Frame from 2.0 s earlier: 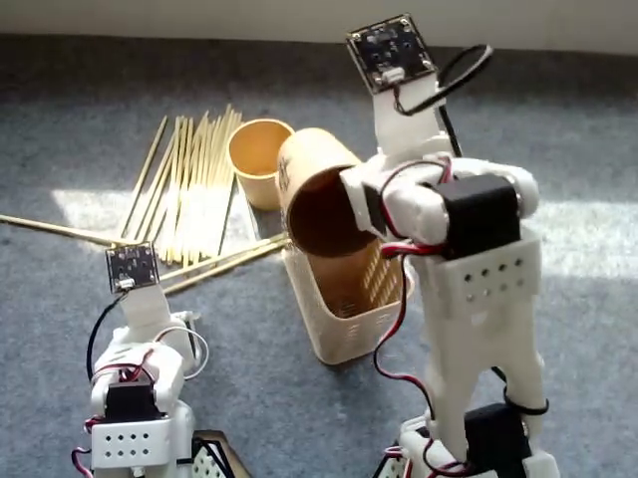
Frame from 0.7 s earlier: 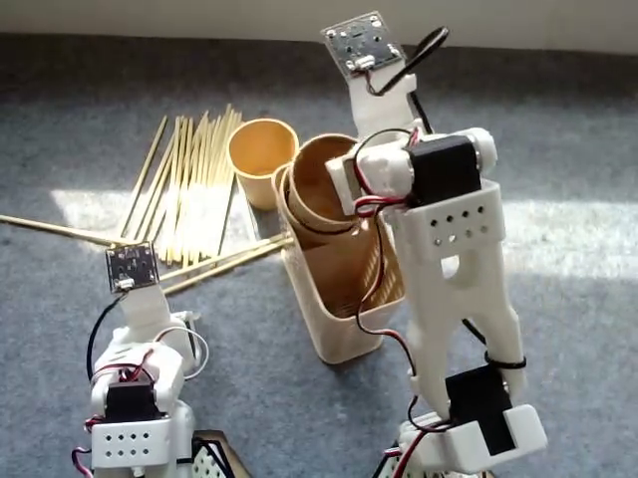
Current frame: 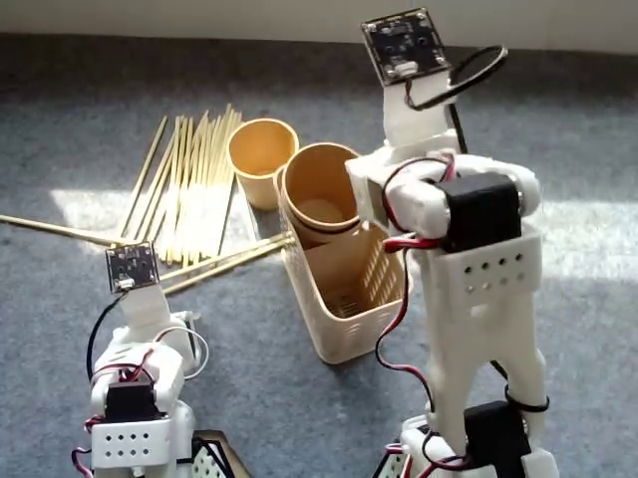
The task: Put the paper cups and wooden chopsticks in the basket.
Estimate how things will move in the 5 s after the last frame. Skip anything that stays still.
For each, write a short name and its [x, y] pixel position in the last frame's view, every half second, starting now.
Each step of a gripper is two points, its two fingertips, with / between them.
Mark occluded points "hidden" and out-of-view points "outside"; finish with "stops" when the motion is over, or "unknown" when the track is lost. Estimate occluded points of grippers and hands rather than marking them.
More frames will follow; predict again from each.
brown paper cup: [262, 162] [262, 162] [262, 162] [262, 162] [256, 163] [246, 166] [247, 169] [286, 154] [291, 157] [241, 92] [256, 119]
left gripper: [159, 321]/[175, 318] [125, 294]/[158, 276] [100, 149]/[165, 130] [151, 144]/[218, 131] [191, 149]/[237, 143] [207, 164]/[219, 162] [207, 169]/[218, 168] [249, 152]/[260, 150] [255, 159]/[266, 159] [204, 102]/[216, 100] [203, 132]/[218, 129]
right gripper: [367, 205]/[413, 193] [488, 219]/[536, 223] [459, 265]/[514, 284] [457, 273]/[511, 291] [457, 278]/[508, 296] stops

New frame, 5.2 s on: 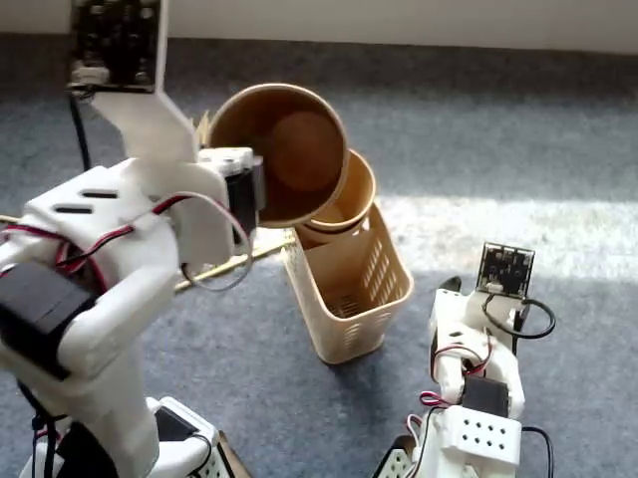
brown paper cup: [325, 196] [325, 196] [325, 196] [325, 196] [325, 196] [325, 196] [325, 196] [325, 196] [325, 196] [327, 196] [344, 193]
brown paper cup: [280, 154] [329, 162] [328, 186] [328, 186] [328, 186] [328, 186] [328, 186] [328, 186] [328, 186] [330, 186] [348, 183]
brown paper cup: [322, 205] [322, 205] [322, 205] [322, 205] [322, 205] [322, 205] [322, 205] [322, 205] [322, 205] [324, 205] [340, 202]
left gripper: [215, 167]/[232, 165] [279, 169]/[295, 169] [264, 161]/[347, 152] [159, 136]/[231, 108] [156, 164]/[227, 141] [152, 192]/[222, 174] [132, 213]/[198, 190] [88, 222]/[143, 179] [80, 233]/[126, 190] [80, 237]/[122, 197] [84, 237]/[127, 197]
right gripper: [456, 279]/[506, 298] [456, 279]/[506, 298] [456, 279]/[506, 298] [456, 279]/[506, 298] [456, 278]/[507, 297] [456, 278]/[508, 296] [450, 258]/[508, 275] [434, 207]/[507, 224] [408, 223]/[485, 231] [393, 243]/[464, 249] [397, 250]/[453, 256]

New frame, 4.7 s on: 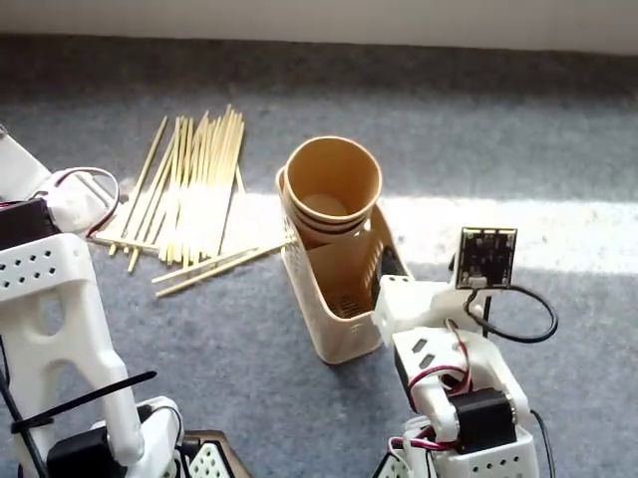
brown paper cup: [328, 196] [355, 192] [381, 187] [408, 182] [408, 181] [423, 162] [430, 149] [416, 164] [402, 171] [398, 165] [387, 155]
brown paper cup: [331, 186] [359, 181] [387, 176] [415, 170] [413, 169] [430, 149] [437, 136] [419, 152] [405, 160] [402, 154] [390, 143]
brown paper cup: [325, 205] [350, 201] [375, 196] [400, 191] [402, 190] [416, 172] [424, 160] [411, 176] [398, 182] [395, 176] [383, 165]
beige plastic basket: [342, 267] [354, 261] [367, 255] [379, 249] [388, 253] [395, 241] [398, 235] [392, 245] [380, 243] [370, 236] [361, 229]
wooden chopstick: [223, 268] [228, 265] [233, 262] [237, 259] stops
wooden chopstick: [221, 259] [225, 257] [229, 255] [232, 253] stops
left gripper: [80, 237]/[122, 197] [87, 237]/[130, 197] [95, 237]/[138, 197] [103, 237]/[147, 197] stops
right gripper: [388, 249]/[456, 256] [403, 250]/[452, 257] [418, 252]/[448, 257] [433, 253]/[445, 258] [436, 251]/[447, 255] [446, 232]/[457, 236] [446, 217]/[457, 222] [425, 236]/[437, 239] [407, 247]/[419, 251] [395, 241]/[407, 248] [382, 231]/[397, 241]

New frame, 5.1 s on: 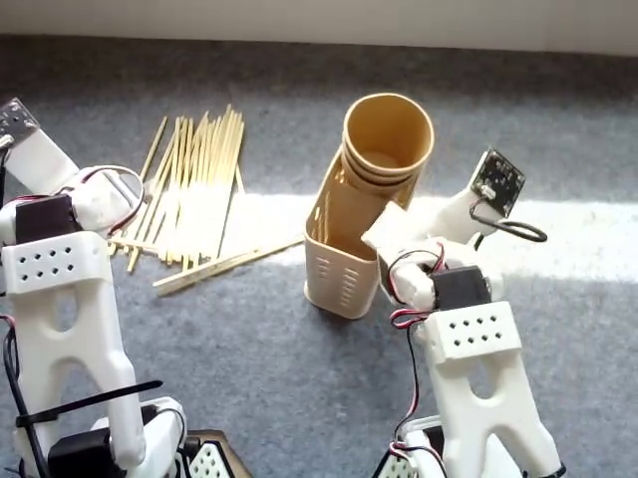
brown paper cup: [384, 152] [398, 155] [385, 152] stops
brown paper cup: [387, 140] [403, 143] [389, 141] stops
pile of wooden chopsticks: [187, 189] [187, 189] [187, 189] [187, 189] [187, 189] [181, 188] [173, 186] [171, 185] [174, 185] stops
wooden chopstick: [211, 185] [211, 185] [211, 185] [211, 185] [210, 185] [203, 183] [191, 176] [183, 170] [178, 167] [172, 155] [162, 107]
wooden chopstick: [200, 187] [200, 187] [200, 187] [200, 187] [200, 187] [194, 184] [183, 174] [176, 167] [173, 163] [168, 149] [158, 99]
wooden chopstick: [187, 191] [187, 191] [187, 191] [187, 191] [187, 191] [186, 186] [178, 174] [173, 167] [170, 163] [165, 149] [155, 99]
left gripper: [103, 237]/[147, 197] [103, 237]/[147, 197] [125, 211]/[197, 187] [148, 194]/[214, 183] [163, 200]/[222, 192] [178, 196]/[211, 192] [176, 185]/[191, 183] [170, 178]/[183, 176] [168, 171]/[180, 169] [165, 157]/[177, 155] [157, 111]/[169, 107]
right gripper: [379, 229]/[395, 239] [411, 211]/[462, 247] [541, 249]/[604, 303] [488, 311]/[528, 344] [483, 314]/[523, 346] [476, 313]/[516, 345] stops

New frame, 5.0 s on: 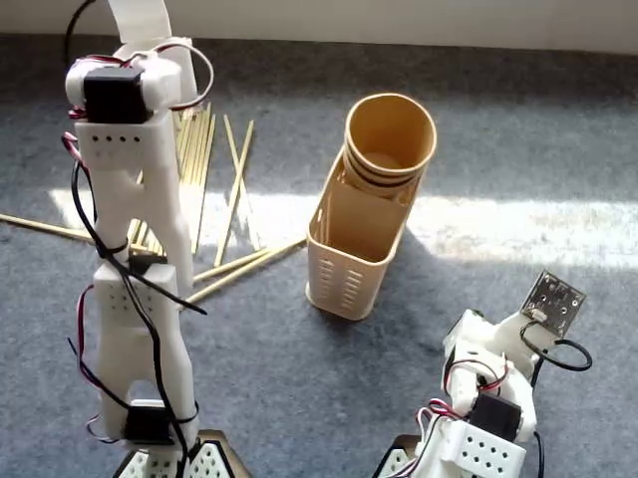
wooden chopstick: [161, 104] [228, 84] [314, 91] [330, 101] [352, 115] [388, 186] [424, 262] [433, 270] stops
wooden chopstick: [158, 96] [221, 66] [307, 66] [324, 73] [349, 87] [317, 207] [279, 334] stops
wooden chopstick: [155, 96] [217, 66] [302, 64] [318, 71] [347, 85] [313, 184] [271, 291] [264, 311] stops
left gripper: [157, 108]/[168, 104] [222, 88]/[234, 83] [308, 93]/[320, 88] [322, 101]/[335, 97] [345, 117]/[358, 116] [345, 121]/[380, 118] [338, 122]/[398, 117] [260, 129]/[317, 119] [121, 175]/[176, 165] [91, 194]/[142, 184] [109, 196]/[156, 185]
right gripper: [474, 313]/[513, 345] [474, 313]/[513, 345] [474, 313]/[513, 345] [474, 313]/[513, 345] [474, 313]/[513, 345] [474, 313]/[513, 345] [475, 313]/[514, 345] [514, 323]/[549, 359] [597, 366]/[619, 408] [606, 414]/[618, 457] [546, 358]/[581, 391]

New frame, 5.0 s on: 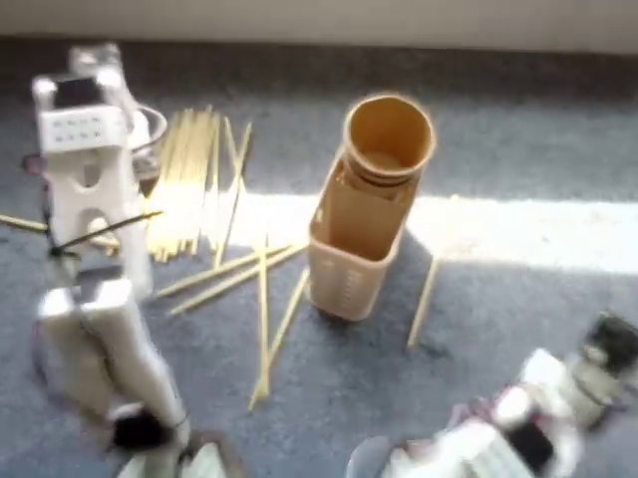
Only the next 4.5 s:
left gripper: [108, 197]/[155, 186] [122, 183]/[169, 172] [157, 186]/[204, 176] [171, 189]/[216, 183] [181, 190]/[215, 187] [177, 189]/[200, 189] [165, 203]/[200, 201] [164, 221]/[208, 219] [165, 209]/[195, 208] [161, 161]/[185, 158]
right gripper: [548, 358]/[582, 392] [520, 352]/[558, 379] stops

